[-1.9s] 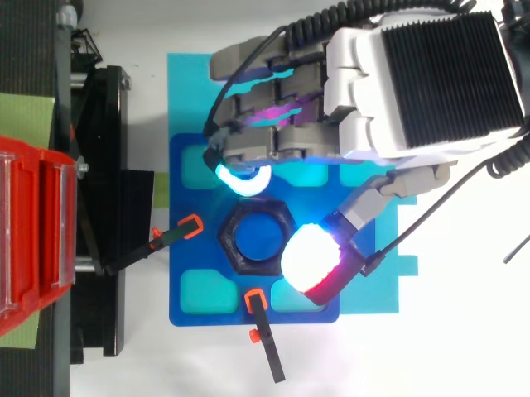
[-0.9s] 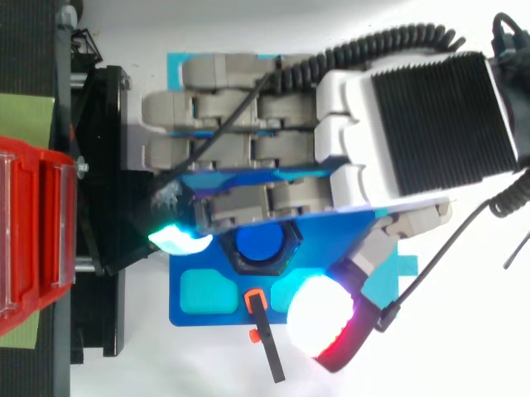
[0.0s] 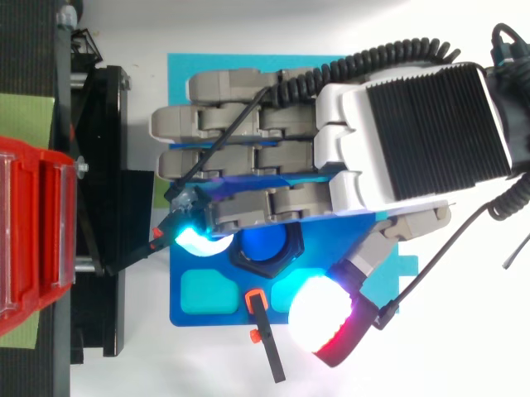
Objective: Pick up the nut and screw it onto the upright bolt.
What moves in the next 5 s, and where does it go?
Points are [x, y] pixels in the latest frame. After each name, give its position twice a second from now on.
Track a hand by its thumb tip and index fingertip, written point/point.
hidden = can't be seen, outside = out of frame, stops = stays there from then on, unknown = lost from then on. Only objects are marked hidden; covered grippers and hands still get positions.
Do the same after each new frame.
five-fingered robot hand: [313, 324]/[204, 243] [311, 299]/[217, 218] [311, 283]/[231, 203] [313, 271]/[273, 194] [314, 262]/[232, 167] [318, 263]/[185, 159] [310, 303]/[157, 212] [305, 314]/[189, 234] [304, 297]/[213, 219] [303, 275]/[231, 197] [305, 260]/[251, 186]

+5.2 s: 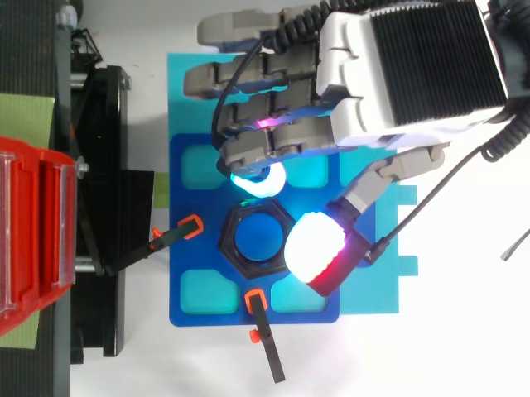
five-fingered robot hand: [306, 256]/[260, 184] [309, 240]/[262, 168] [318, 231]/[224, 147] [320, 265]/[187, 180] [316, 298]/[189, 219] [314, 296]/[205, 218] [313, 281]/[224, 203] [314, 265]/[239, 187] [319, 249]/[252, 170] [328, 231]/[233, 145] [333, 235]/[192, 140]

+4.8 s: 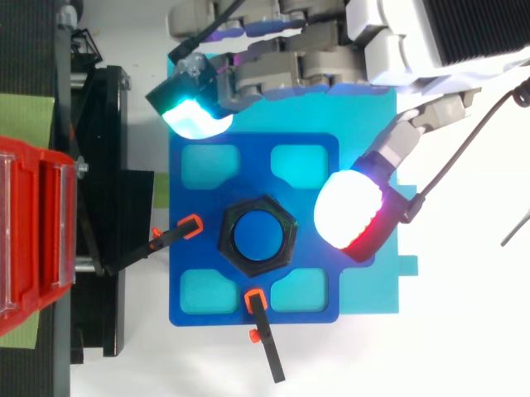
five-fingered robot hand: [337, 220]/[195, 124] [327, 257]/[189, 163] [317, 293]/[184, 203] [309, 319]/[183, 232] [310, 302]/[197, 222] [313, 280]/[215, 207] [324, 247]/[250, 176] [333, 233]/[231, 158] [330, 251]/[208, 175] [322, 283]/[204, 208] [320, 283]/[216, 209]

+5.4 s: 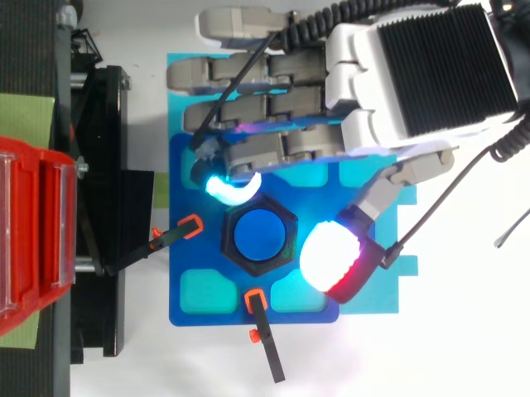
five-fingered robot hand: [320, 265]/[234, 193] [322, 270]/[219, 196] [324, 275]/[204, 200] [322, 277]/[211, 201] [319, 277]/[224, 202] [319, 275]/[222, 200] [321, 272]/[212, 196] [321, 275]/[202, 199] [313, 303]/[196, 229] [310, 304]/[200, 232] [312, 288]/[213, 216]

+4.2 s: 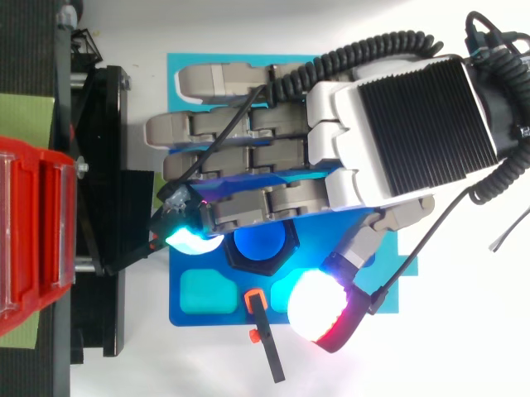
five-fingered robot hand: [310, 314]/[193, 241] [311, 298]/[205, 225] [312, 281]/[218, 209] [318, 257]/[245, 182] [320, 252]/[219, 177] [320, 265]/[206, 191] [319, 282]/[199, 208] [319, 286]/[201, 214] [319, 276]/[216, 203] [320, 255]/[239, 180] [319, 247]/[236, 172]

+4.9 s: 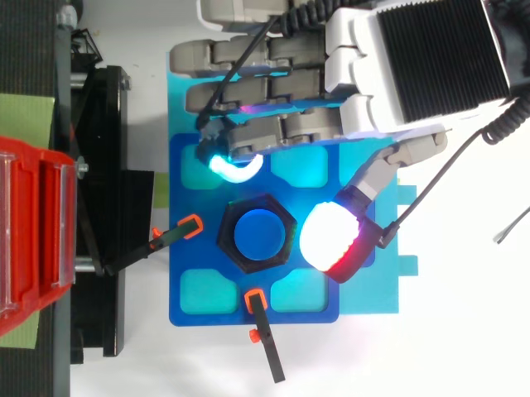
five-fingered robot hand: [320, 246]/[237, 170] [315, 253]/[232, 180] [310, 261]/[226, 189] [305, 266]/[217, 194] [302, 260]/[194, 183] [298, 275]/[192, 197] [293, 295]/[195, 218] [290, 295]/[202, 219] [294, 269]/[217, 193] [298, 257]/[216, 181] [298, 278]/[175, 205]

